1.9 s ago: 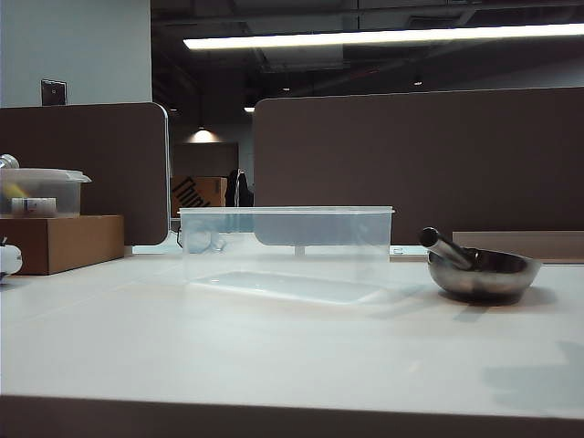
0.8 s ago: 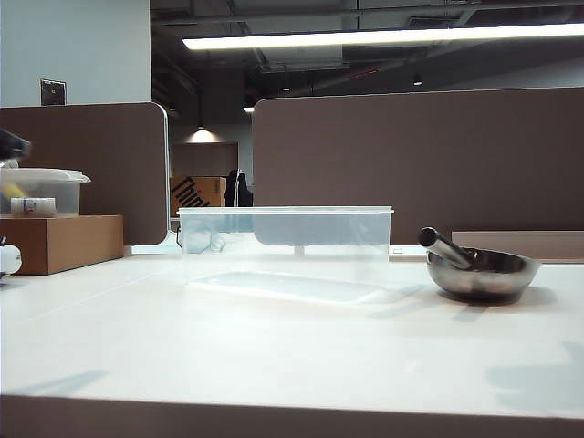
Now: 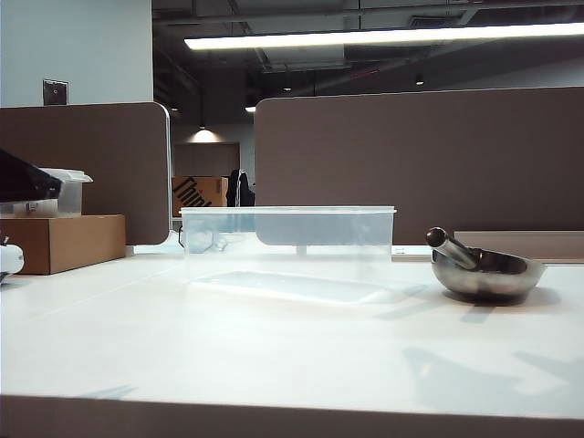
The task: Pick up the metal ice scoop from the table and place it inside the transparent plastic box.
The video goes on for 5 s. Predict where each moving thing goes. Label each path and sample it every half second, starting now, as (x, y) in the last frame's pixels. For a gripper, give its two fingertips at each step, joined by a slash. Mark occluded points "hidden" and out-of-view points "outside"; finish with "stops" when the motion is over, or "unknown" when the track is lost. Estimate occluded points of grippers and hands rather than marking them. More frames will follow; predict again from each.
metal ice scoop: (485, 269) (485, 269) (482, 269) (468, 268) (432, 263) (421, 261) (420, 260) (418, 260) (418, 259) (414, 255) (407, 196)
transparent plastic box: (287, 252) (287, 252) (287, 252) (287, 252) (286, 252) (286, 252) (285, 252) (285, 252) (276, 251) (269, 251) (269, 249)
robot's right gripper: outside outside (518, 160)/(545, 251) (416, 214)/(430, 265) (420, 253)/(424, 263) (411, 226)/(422, 262) (390, 199)/(398, 233) (391, 219)/(402, 253) (374, 234)/(384, 267) (368, 242)/(372, 255) (360, 211)/(365, 223)

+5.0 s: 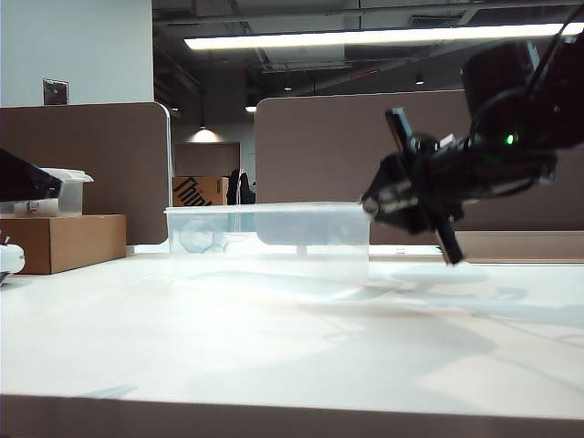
metal ice scoop: (407, 188) (334, 100) (270, 160) (265, 191) (268, 207) (277, 255) stops
transparent plastic box: (269, 248) (272, 250) (272, 250) (276, 251) (281, 251) (289, 252) stops
robot's left gripper: (55, 187)/(55, 187) (52, 188)/(52, 188) outside outside outside outside outside stops
robot's right gripper: (361, 204)/(366, 217) (323, 116)/(332, 126) (289, 172)/(299, 176) (290, 224)/(301, 226) (292, 226)/(317, 231) (316, 126)/(319, 127) outside outside outside stops

